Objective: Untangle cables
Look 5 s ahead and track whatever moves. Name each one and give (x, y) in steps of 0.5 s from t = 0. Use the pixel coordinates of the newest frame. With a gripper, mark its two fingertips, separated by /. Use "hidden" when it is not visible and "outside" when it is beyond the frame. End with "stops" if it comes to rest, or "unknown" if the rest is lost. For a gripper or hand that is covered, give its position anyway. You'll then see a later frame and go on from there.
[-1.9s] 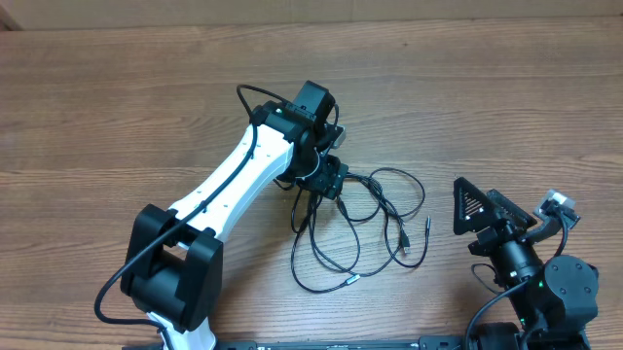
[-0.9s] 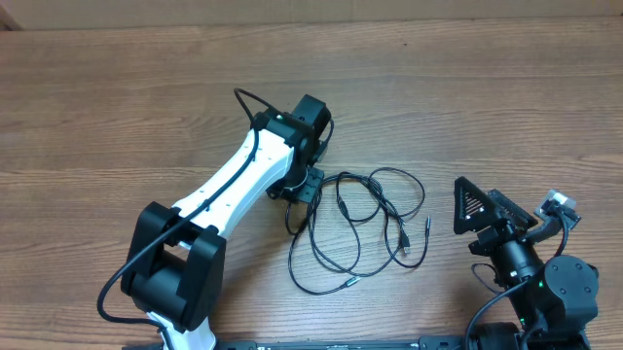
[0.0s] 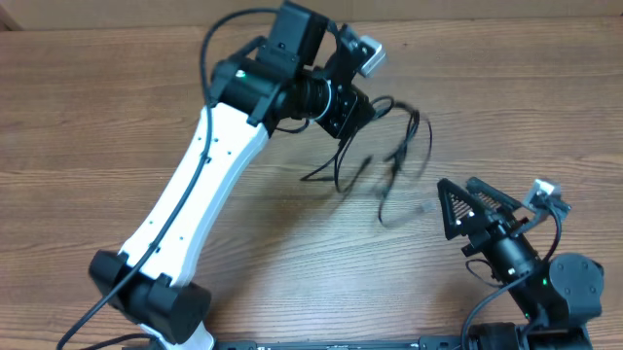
tangled black cables: (380, 152) (375, 152) (384, 171) (393, 190) (398, 184) (405, 179) (406, 177) (394, 188) (382, 203) (378, 211) (378, 225)
robot's left gripper: (373, 112)/(373, 112) (370, 126)/(370, 126) (368, 127)/(367, 128) (384, 138)/(384, 139) (383, 150)/(383, 150) (343, 193)/(343, 193) (344, 144)/(333, 209) (353, 117)/(348, 185) (358, 143)/(346, 210) (364, 168)/(343, 228) (353, 199)/(353, 200)
robot's right gripper: (443, 181)/(469, 180) (423, 167)/(445, 166) (408, 191)/(432, 176) (415, 182)/(436, 169) (425, 165)/(425, 165) (437, 141)/(437, 141) (437, 140)/(437, 140) (420, 163)/(420, 163) (419, 172)/(419, 172) stops

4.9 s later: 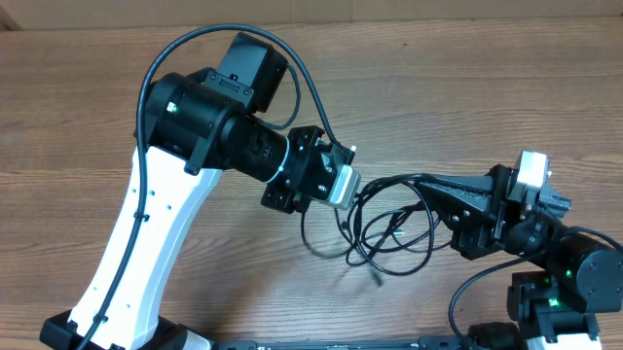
tangled black cables: (380, 224) (372, 229) (373, 226) (375, 218) (378, 216) (383, 219) (367, 212) (346, 203) (336, 177) (341, 170) (337, 147)
robot's left gripper: (354, 198)/(353, 201) (352, 199)/(352, 199) (353, 197)/(353, 197) (365, 172)/(343, 230) (379, 181)/(351, 248) (369, 207)/(368, 208) (370, 197)/(370, 197) (353, 168)/(353, 168) (335, 152)/(335, 152) (339, 126)/(339, 126) (339, 121)/(339, 121)
robot's right gripper: (420, 174)/(420, 174) (414, 172)/(415, 169) (402, 169)/(409, 155) (405, 159)/(405, 159) (407, 156)/(407, 156) (407, 157)/(407, 157) (400, 169)/(408, 152) (388, 189)/(402, 182) (387, 197)/(396, 187) (390, 211)/(389, 192) (394, 214)/(391, 184)

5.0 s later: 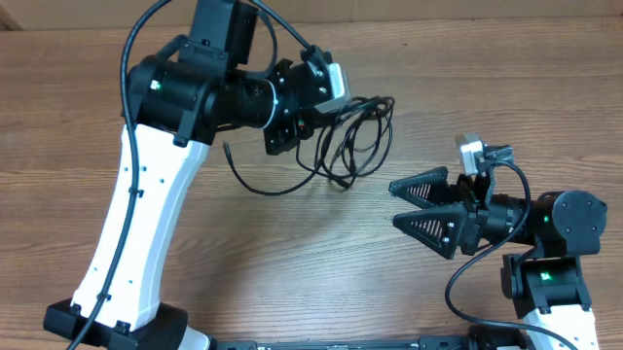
tangled black cables: (337, 147) (389, 168) (391, 174) (393, 177) (394, 178) (393, 179) (403, 185) (427, 189) (441, 184) (453, 194) (434, 203)
robot's left gripper: (339, 121)/(339, 121) (393, 142)/(393, 142) (411, 144)/(411, 144) (411, 142)/(411, 142) (409, 145)/(410, 145) (398, 159)/(398, 159) (394, 177)/(394, 178) (386, 192)/(386, 192) (377, 190)/(377, 190) (360, 125)/(373, 176) (363, 118)/(376, 171)
robot's right gripper: (394, 214)/(391, 184) (392, 198)/(392, 175) (391, 187)/(391, 172) (391, 182)/(391, 176) (391, 178)/(391, 178) (394, 173)/(394, 173) (435, 147)/(435, 147) (482, 135)/(482, 135) (517, 146)/(517, 146) (509, 151)/(509, 151) (467, 158)/(467, 158)

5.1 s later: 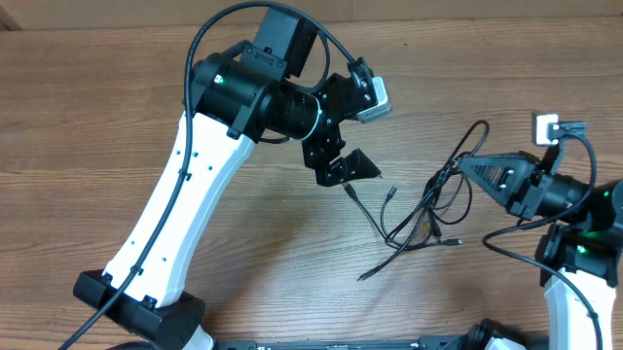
tangled black cables: (428, 204) (415, 208) (412, 209) (407, 212) (407, 214) (406, 215) (396, 213) (383, 209) (380, 205) (388, 209) (393, 213)
robot's left gripper: (365, 121)/(378, 173) (399, 152)/(413, 189) (410, 152)/(424, 180) (402, 153)/(426, 172) (398, 169)/(424, 187) (403, 188)/(425, 209) (413, 199)/(413, 199) (379, 171)/(379, 171) (388, 163)/(388, 163) (406, 170)/(407, 170) (418, 178)/(418, 178)
robot's right gripper: (459, 160)/(459, 160) (437, 169)/(437, 169) (436, 170)/(436, 170) (426, 177)/(426, 177) (425, 177)/(425, 177) (425, 178)/(425, 178) (425, 178)/(425, 178) (425, 178)/(425, 178) (424, 167)/(420, 161) (424, 160)/(421, 156) (424, 156)/(423, 154)

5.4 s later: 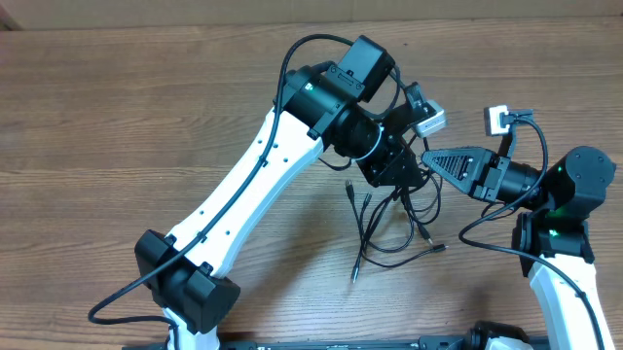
tangled black cables: (397, 216) (397, 196) (349, 197) (341, 195) (363, 197) (381, 205) (387, 212) (391, 201) (395, 190) (367, 186) (346, 185)
robot's left gripper: (420, 182)/(421, 182) (356, 165)/(356, 165) (332, 154)/(332, 154) (335, 147)/(335, 147) (381, 152)/(381, 152) (403, 164)/(403, 164) (416, 176)/(416, 176) (372, 143)/(372, 143) (335, 145)/(336, 145) (311, 138)/(311, 138) (333, 132)/(334, 133)
robot's right gripper: (423, 155)/(423, 155) (463, 151)/(463, 151) (539, 150)/(539, 150) (553, 152)/(545, 158) (493, 152)/(481, 161) (430, 150)/(429, 171) (431, 155)/(431, 155) (458, 146)/(458, 146) (508, 151)/(508, 151) (542, 154)/(542, 154) (554, 145)/(534, 162)

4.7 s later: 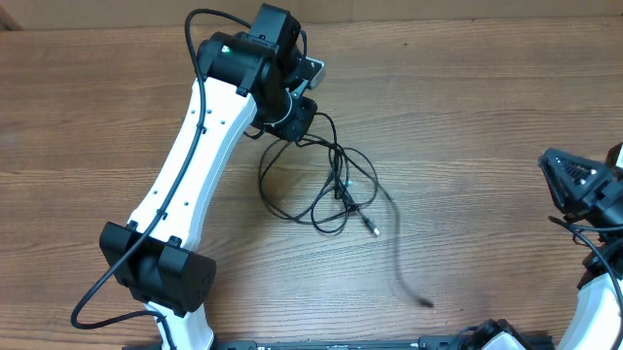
tangled black cables: (336, 190) (356, 181) (382, 170) (382, 169) (386, 173) (393, 178) (398, 179) (402, 181) (404, 183) (402, 187) (401, 190)
robot's left gripper: (302, 132)/(302, 132) (357, 129)/(358, 129) (384, 122)/(384, 122) (388, 122)/(388, 122) (374, 120)/(376, 122) (314, 133)/(352, 150) (330, 142)/(368, 161) (325, 117)/(363, 136) (354, 101)/(371, 138) (362, 104)/(368, 150) (382, 152)/(379, 189)
robot's right gripper: (546, 152)/(541, 156) (540, 144)/(522, 161) (437, 162)/(429, 166) (416, 159)/(411, 168) (388, 178)/(388, 178) (395, 164)/(395, 164) (401, 164)/(401, 164) (417, 150)/(417, 150) (415, 161)/(415, 161) (406, 167)/(406, 167) (398, 171)/(398, 171)

